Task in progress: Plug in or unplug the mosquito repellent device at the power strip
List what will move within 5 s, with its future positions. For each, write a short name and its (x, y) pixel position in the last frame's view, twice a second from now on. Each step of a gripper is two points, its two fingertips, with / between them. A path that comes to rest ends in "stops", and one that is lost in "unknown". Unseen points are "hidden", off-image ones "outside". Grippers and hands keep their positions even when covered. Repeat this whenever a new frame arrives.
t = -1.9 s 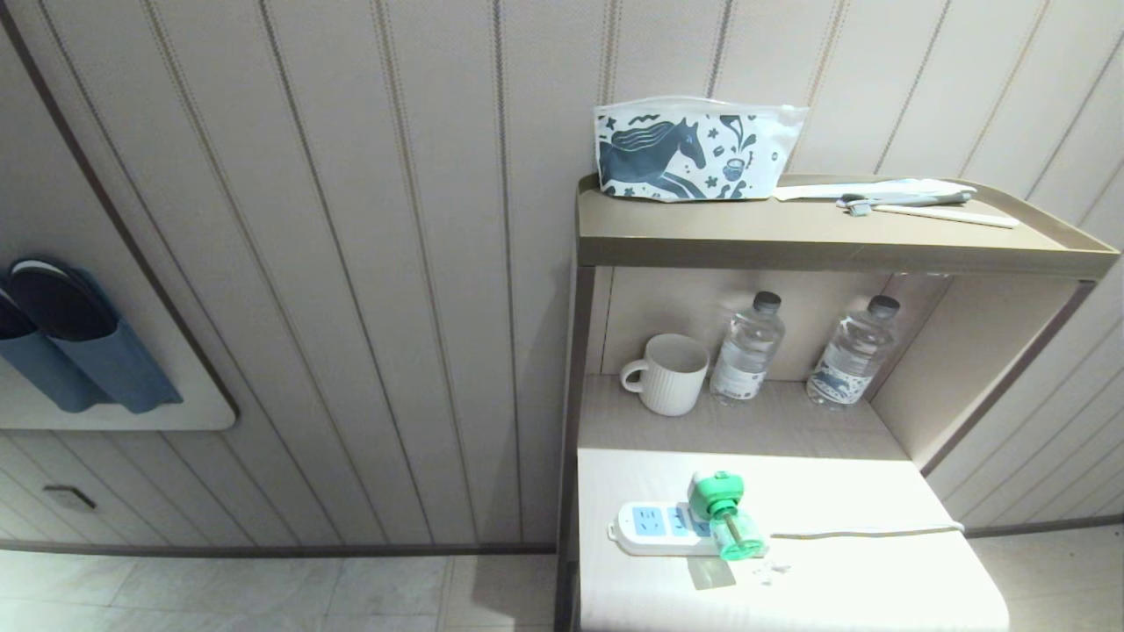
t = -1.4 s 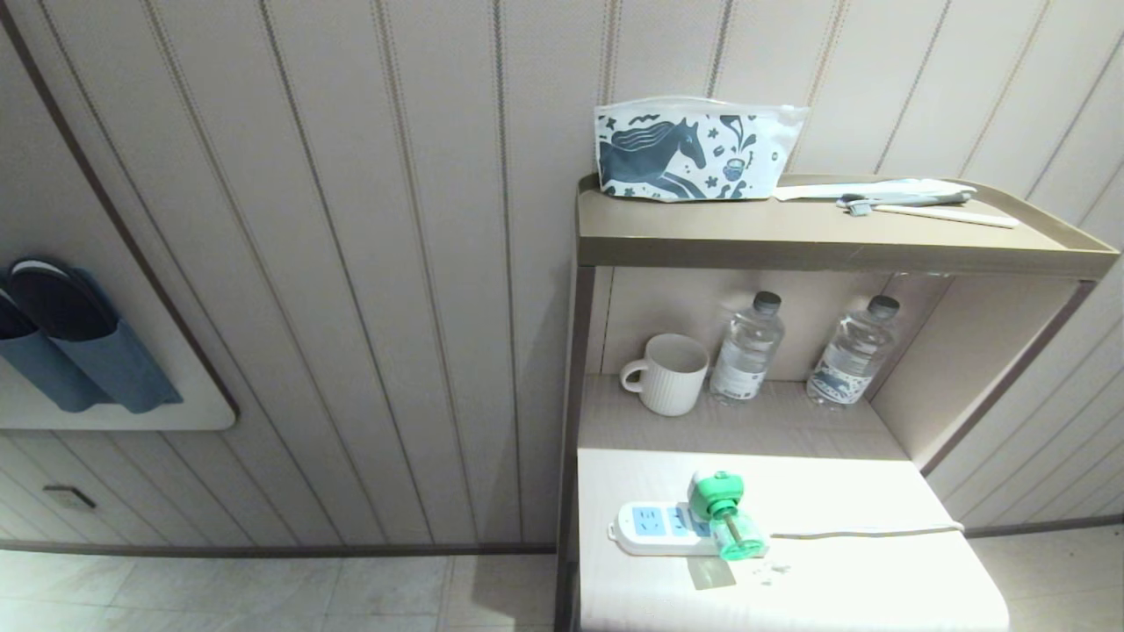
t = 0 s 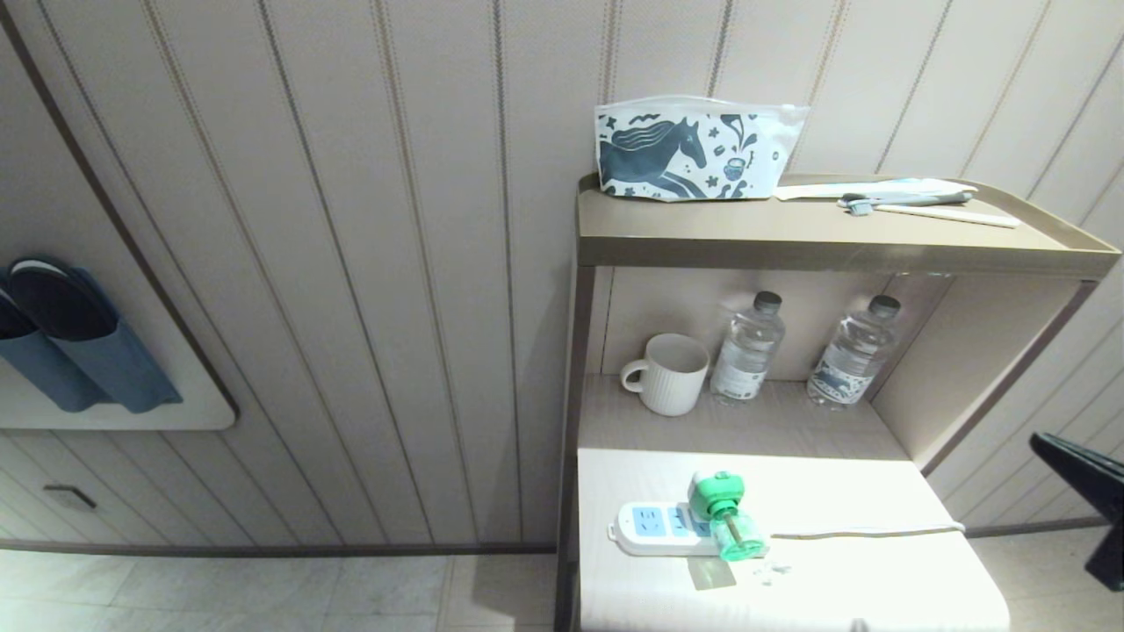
robot's right gripper: (1017, 441)/(1021, 441) (844, 446)/(847, 446) (791, 453)/(794, 452) (755, 489)/(765, 486) (724, 489)/(780, 473) (712, 501)/(779, 478) (670, 509)/(746, 489) (657, 515)/(742, 504) (663, 512)/(749, 503) (666, 515)/(756, 513) (663, 509)/(753, 512)

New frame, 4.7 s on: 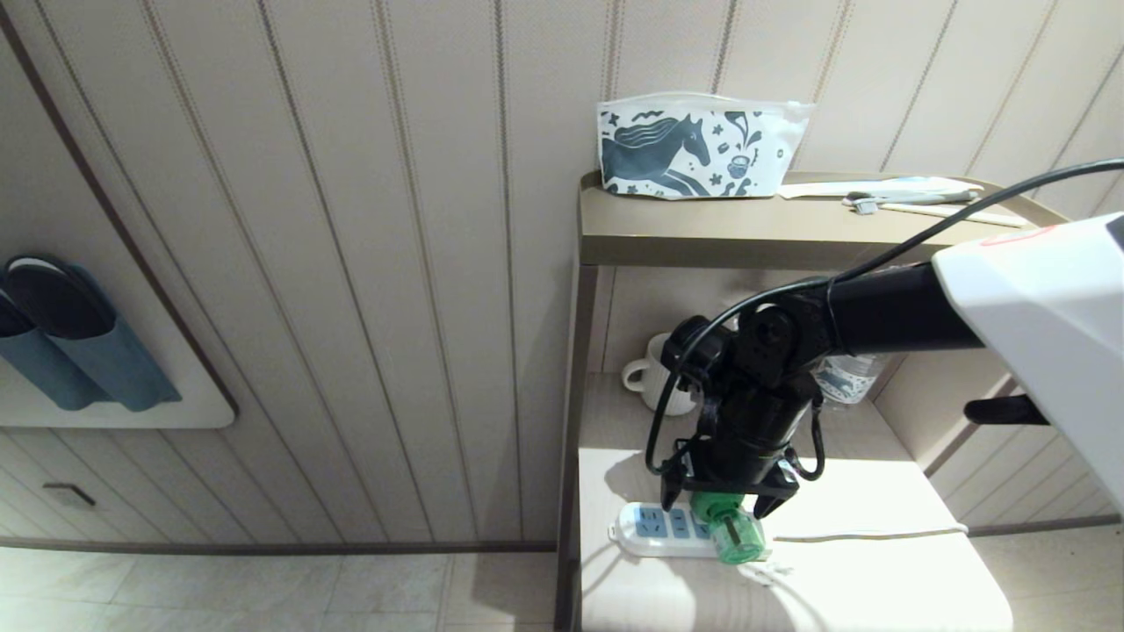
robot's left gripper: outside outside outside outside outside outside outside outside (284, 629)/(285, 630) (511, 613)/(512, 615) (624, 586)/(626, 587)
robot's right gripper: (664, 511)/(755, 513) (663, 510)/(753, 513) (665, 514)/(753, 515) (685, 516)/(733, 516) (684, 517)/(733, 517) (685, 522)/(734, 522) (686, 531)/(736, 530) (685, 534)/(734, 532) (683, 537)/(732, 535) stops

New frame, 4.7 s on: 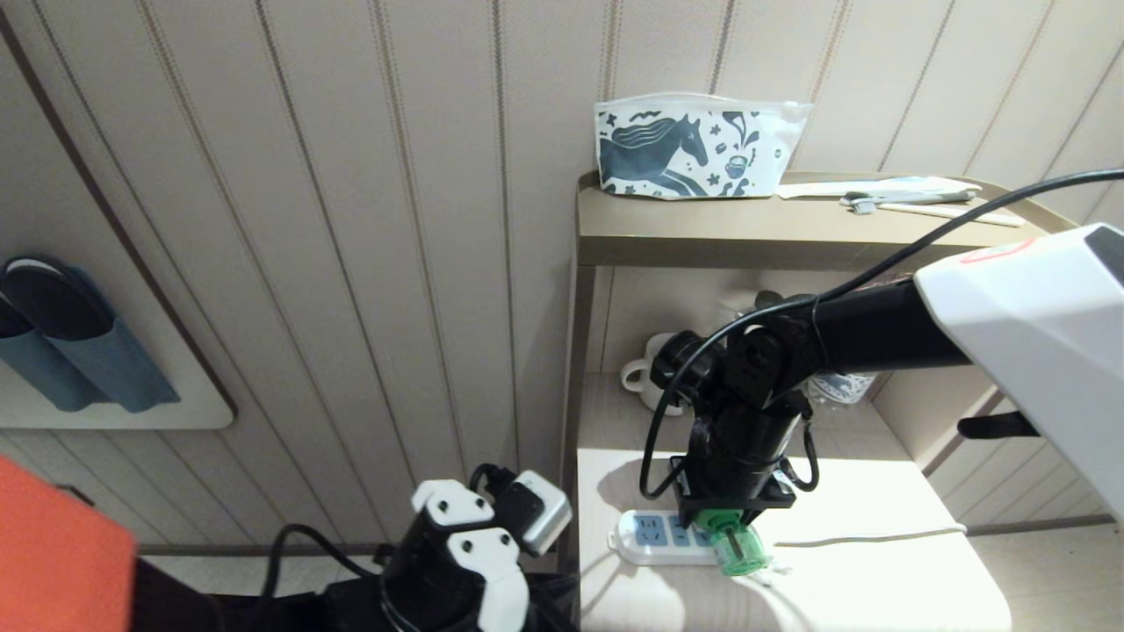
robot's left gripper: (570, 596)/(572, 597) (647, 590)/(649, 592) (636, 555)/(638, 556) (636, 536)/(638, 537) (643, 558)/(645, 559) (644, 569)/(645, 570) (647, 566)/(649, 567) (631, 536)/(633, 537) stops
robot's right gripper: (677, 534)/(726, 533) (676, 533)/(724, 531) (673, 531)/(721, 530) (673, 530)/(720, 529) (673, 529)/(720, 528) (672, 526)/(719, 525) (672, 524)/(719, 523) (672, 526)/(719, 525) (673, 526)/(720, 525) (673, 525)/(721, 524) (674, 508)/(722, 508)

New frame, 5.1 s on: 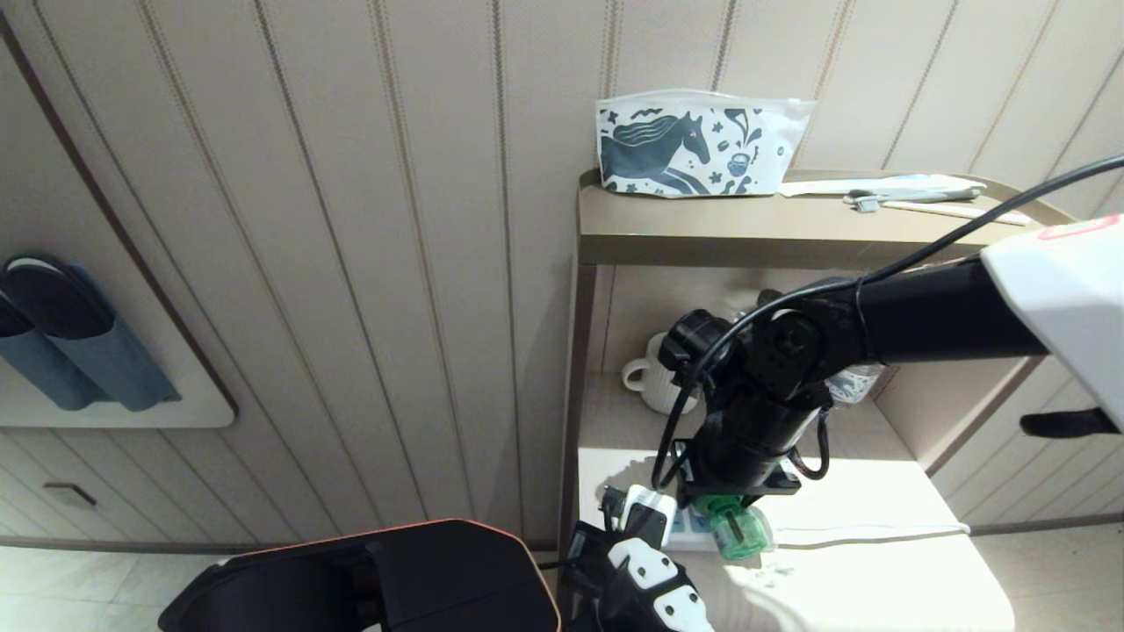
green mosquito repellent device: (731, 513) (723, 523) (723, 519) (725, 512) (732, 504) (760, 510) (796, 525) (827, 544) (833, 545) (830, 520) (842, 472)
robot's left gripper: (630, 531)/(632, 532) (629, 531)/(631, 532) (629, 533)/(631, 534) (628, 534)/(630, 535) (625, 519)/(627, 520) (583, 440)/(585, 441) (393, 404)/(395, 404) (161, 386)/(164, 386) outside outside outside
robot's right gripper: (674, 505)/(723, 504) (666, 512)/(716, 506) (661, 521)/(709, 512) (666, 514)/(714, 505) (680, 499)/(731, 491) (704, 501)/(758, 493) (733, 508)/(790, 500) (760, 526)/(820, 517) (769, 530)/(829, 522) (751, 498)/(809, 494) (773, 430)/(827, 432)

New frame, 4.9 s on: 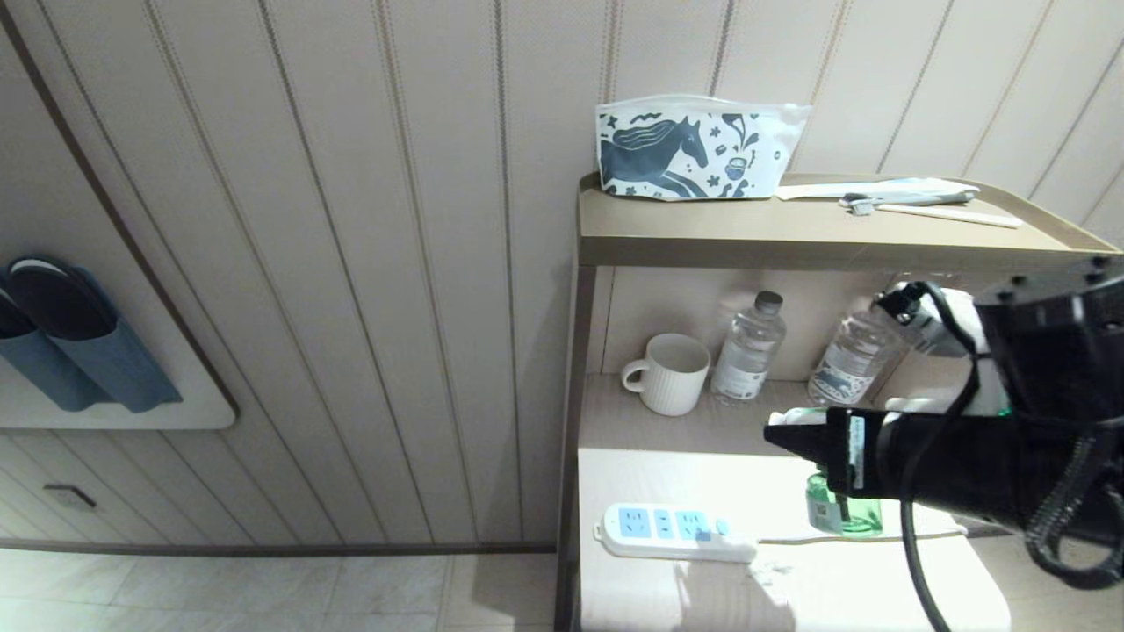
green mosquito repellent device: (832, 474) (901, 462) (986, 448) (1014, 441) (1020, 425) (1023, 416) (1027, 412) (1033, 400) (1035, 387) (1007, 374) (981, 365)
white power strip: (678, 532) (678, 532) (678, 532) (678, 532) (678, 532) (678, 532) (686, 512) (702, 477) (715, 450) stops
robot's right gripper: (765, 437)/(819, 439) (832, 426)/(887, 427) (913, 410)/(977, 418) (946, 407)/(1014, 416) (955, 385)/(1024, 395) (958, 377)/(1028, 386) (959, 374)/(1030, 382) (973, 363)/(1045, 372) (973, 356)/(1045, 365) (953, 337)/(1020, 349) (925, 331)/(988, 344)

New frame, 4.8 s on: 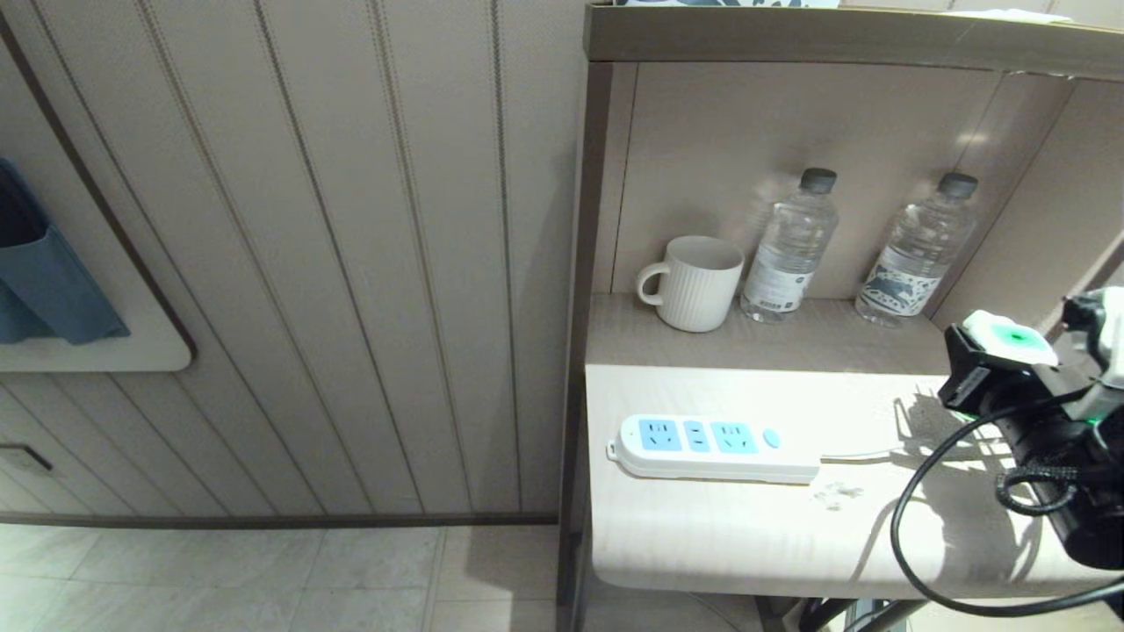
green mosquito repellent device: (992, 367) (964, 361) (935, 355) (925, 355) (927, 355) stops
robot's right gripper: (942, 332)/(1008, 345) (906, 323)/(966, 335) (884, 316)/(940, 328) (884, 320)/(941, 332) (886, 322)/(943, 334) (892, 320)/(950, 333) (881, 315)/(966, 335) (889, 298)/(993, 322) (919, 277)/(1042, 304) (1008, 289)/(1087, 301) outside

